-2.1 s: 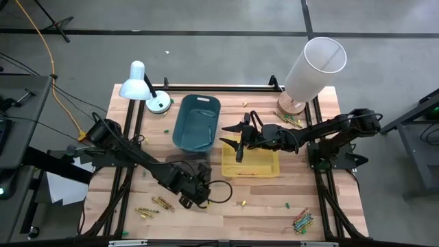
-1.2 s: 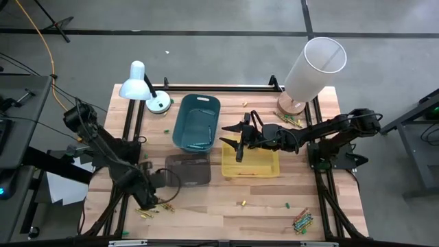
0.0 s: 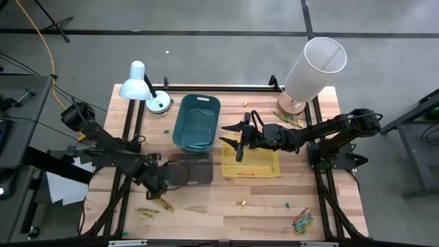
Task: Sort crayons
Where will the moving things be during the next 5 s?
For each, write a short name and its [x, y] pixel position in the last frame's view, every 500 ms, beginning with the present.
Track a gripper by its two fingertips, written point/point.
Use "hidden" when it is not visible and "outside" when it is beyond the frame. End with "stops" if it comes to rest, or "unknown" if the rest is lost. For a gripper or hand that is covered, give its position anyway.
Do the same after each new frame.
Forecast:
orange crayon: [160, 203] hidden hidden hidden hidden hidden hidden [174, 183] [182, 160] [192, 136] [199, 136]
robot's left gripper: [162, 178]/[162, 178] [163, 200]/[162, 200] [166, 198]/[163, 204] [167, 198]/[164, 203] [173, 193]/[170, 199] [171, 196]/[168, 202] [168, 198]/[168, 199] [172, 193]/[172, 193] [192, 159]/[192, 159] [193, 138]/[193, 138] [202, 139]/[202, 139]
robot's right gripper: [219, 138]/[221, 129] [219, 137]/[221, 129] [219, 137]/[221, 129] [219, 137]/[221, 129] [219, 137]/[221, 129] [219, 137]/[221, 129] [219, 137]/[221, 129] [219, 137]/[221, 129] [219, 137]/[221, 129] [217, 137]/[218, 128] [202, 140]/[203, 131]

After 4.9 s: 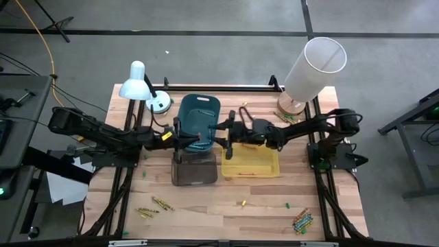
orange crayon: [199, 136] [201, 137] [201, 137] [201, 138] [222, 143] hidden hidden hidden [246, 162] stops
robot's left gripper: [200, 138]/[200, 138] [202, 138]/[202, 138] [202, 138]/[202, 138] [199, 135]/[199, 140] [188, 131]/[188, 137] stops
robot's right gripper: [206, 138]/[207, 129] [198, 142]/[199, 133] [199, 138]/[199, 137] [202, 138]/[202, 137] [222, 143]/[222, 143] [241, 156]/[241, 156] [243, 159]/[243, 158] [251, 159]/[253, 150] [272, 134]/[279, 126] [275, 154]/[281, 146] [304, 208]/[305, 197]

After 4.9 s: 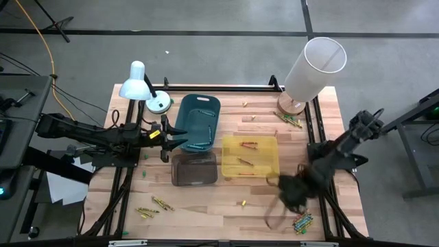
red-orange crayon: [300, 215] hidden hidden hidden hidden hidden hidden hidden hidden [237, 166] [238, 160]
robot's right gripper: [297, 200]/[299, 189] [306, 216]/[304, 206] [307, 214]/[304, 204] [305, 211]/[302, 201] [302, 208]/[298, 199] [300, 208]/[297, 203] [299, 206]/[299, 206] [305, 203]/[305, 203] [252, 208]/[252, 208] [230, 173]/[230, 173] [247, 152]/[247, 152]

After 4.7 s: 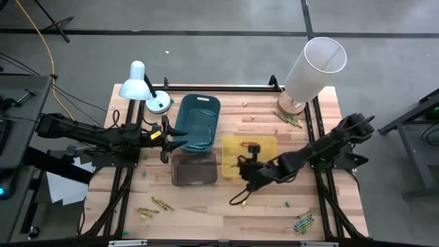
red-orange crayon: [237, 166] [239, 156] [240, 147] hidden hidden hidden hidden hidden [248, 150] stops
robot's right gripper: [239, 164]/[239, 164] [243, 148]/[243, 148] [239, 146]/[239, 146] [244, 153]/[244, 153] [250, 153]/[250, 153] [253, 157]/[253, 157] [254, 158]/[254, 158] [259, 160]/[261, 153] [255, 150]/[258, 141] [234, 133]/[238, 123] [233, 132]/[236, 122]

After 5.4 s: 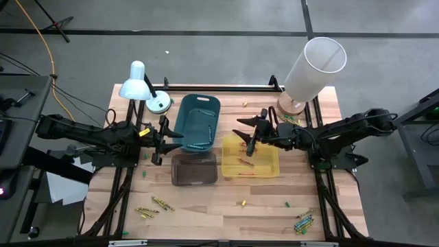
yellow-green crayon: [166, 204] [166, 204] [166, 204] hidden hidden hidden hidden hidden hidden [185, 185] [193, 172]
robot's left gripper: [184, 138]/[183, 145] [184, 138]/[183, 145] [178, 179]/[173, 187] [178, 204]/[174, 211] [172, 209]/[169, 216] [175, 206]/[172, 213] [174, 206]/[171, 212] [172, 207]/[172, 207] [171, 204]/[171, 204] [185, 181]/[185, 181] [194, 174]/[194, 174]

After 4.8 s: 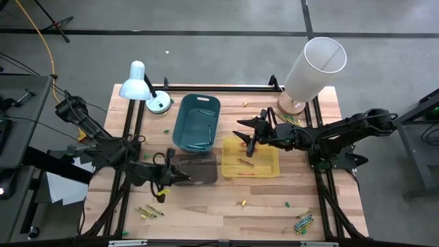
yellow-green crayon: [190, 178] [198, 163] hidden hidden hidden hidden [191, 172] stops
robot's left gripper: [190, 178]/[190, 178] [199, 164]/[199, 164] [195, 171]/[195, 171] [199, 173]/[199, 173] [199, 173]/[199, 175] [204, 161]/[203, 170] [201, 146]/[201, 156] [189, 133]/[189, 143] stops
robot's right gripper: [233, 131]/[237, 122] [234, 131]/[238, 122] [235, 115]/[240, 107] [233, 121]/[237, 113] [233, 121]/[237, 114] [233, 122]/[237, 114] [233, 123]/[237, 115] [234, 122]/[237, 115] [236, 126]/[240, 119] [263, 111]/[271, 108] [287, 119]/[295, 119]

